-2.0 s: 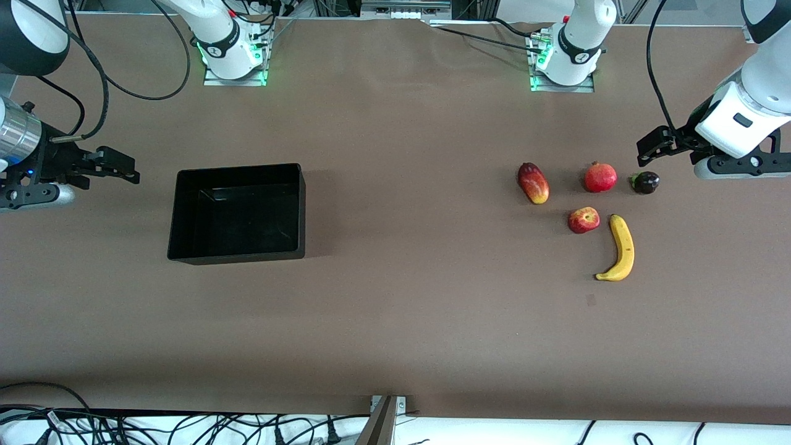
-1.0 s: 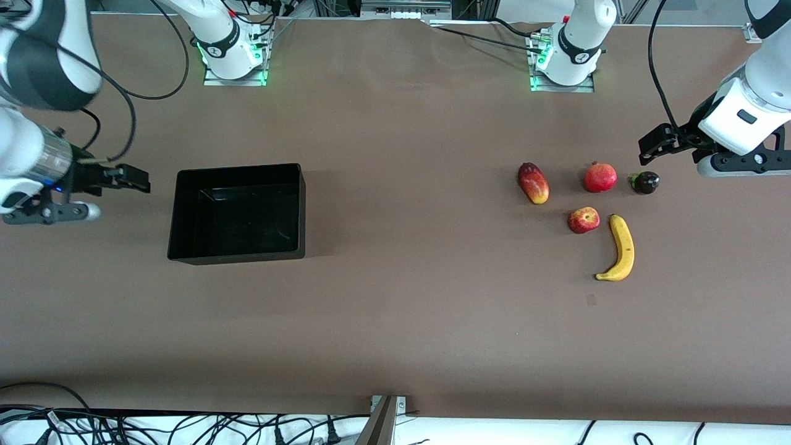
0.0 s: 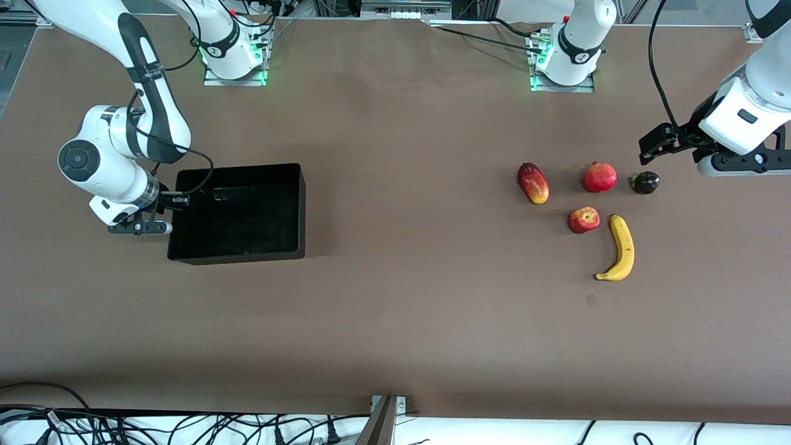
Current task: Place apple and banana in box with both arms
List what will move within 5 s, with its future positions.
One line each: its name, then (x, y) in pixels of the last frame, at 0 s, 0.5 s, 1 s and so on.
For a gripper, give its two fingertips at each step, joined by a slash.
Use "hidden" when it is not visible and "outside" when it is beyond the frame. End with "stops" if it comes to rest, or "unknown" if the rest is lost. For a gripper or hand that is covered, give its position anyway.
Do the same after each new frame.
black box: (237, 214) (239, 217) (283, 222) (375, 221) (449, 221) (466, 223) stops
robot's left gripper: (643, 161)/(691, 159) (643, 161)/(691, 159) (642, 160)/(691, 159) (642, 160)/(691, 159) (642, 160)/(691, 158) (641, 156)/(689, 155) (634, 152)/(681, 150) (618, 185)/(661, 183) (586, 223)/(621, 222) (565, 218)/(597, 217) (571, 218)/(593, 219)
robot's right gripper: (162, 211)/(193, 211) (179, 209)/(184, 209) (200, 223)/(202, 223) (299, 213)/(301, 212) (397, 206)/(399, 206) (410, 208)/(413, 208) (390, 205)/(418, 207) (275, 204)/(316, 209) (196, 174)/(239, 178) (149, 154)/(192, 154) (118, 157)/(162, 155)

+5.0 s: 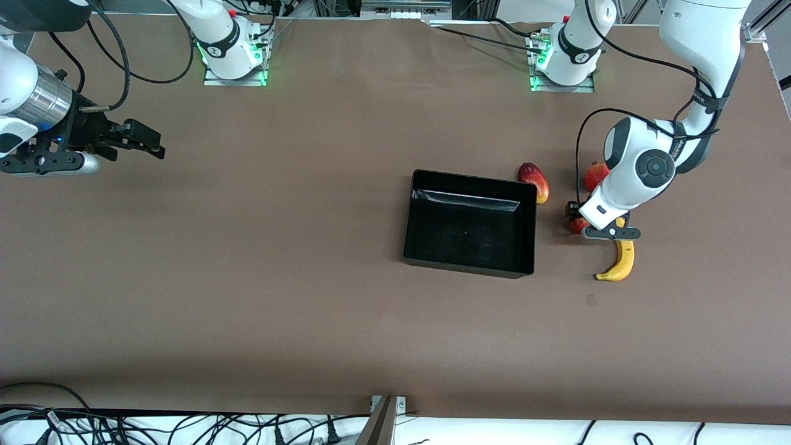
red apple: (583, 220) (581, 217) (495, 213) hidden hidden hidden (444, 201) stops
robot's left gripper: (571, 218)/(593, 219) (574, 211)/(600, 213) (482, 203)/(506, 203) (437, 210)/(459, 208) (429, 204)/(451, 202) (438, 211)/(470, 205) (538, 231)/(576, 228) (606, 247)/(643, 252) (612, 252)/(646, 261) (610, 251)/(633, 257) (613, 249)/(624, 252)
robot's right gripper: (118, 157)/(162, 155) (110, 156)/(155, 154) (105, 157)/(151, 156) (101, 160)/(148, 159) (102, 163)/(148, 162) stops

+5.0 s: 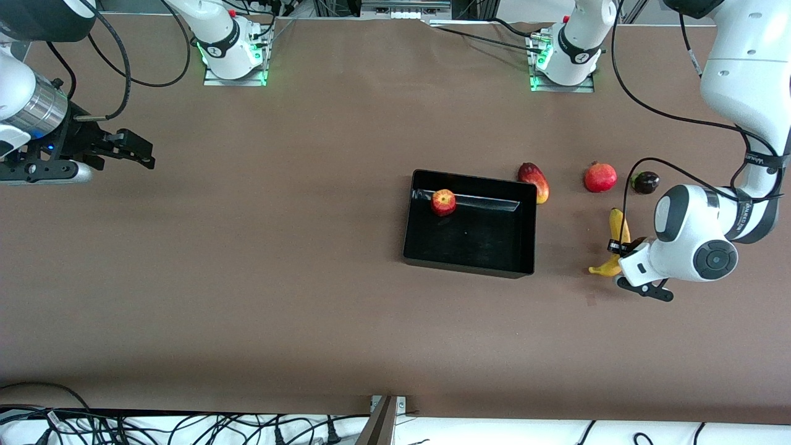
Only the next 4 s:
yellow banana: (615, 245) (572, 230) (548, 231) (524, 232) (501, 232) stops
robot's left gripper: (613, 249)/(624, 252) (565, 233)/(578, 237) (505, 214)/(518, 217) (501, 225)/(513, 226) (501, 235)/(514, 236) (491, 234)/(524, 237) (536, 217)/(579, 218) (613, 175)/(663, 178) (642, 157)/(691, 159)

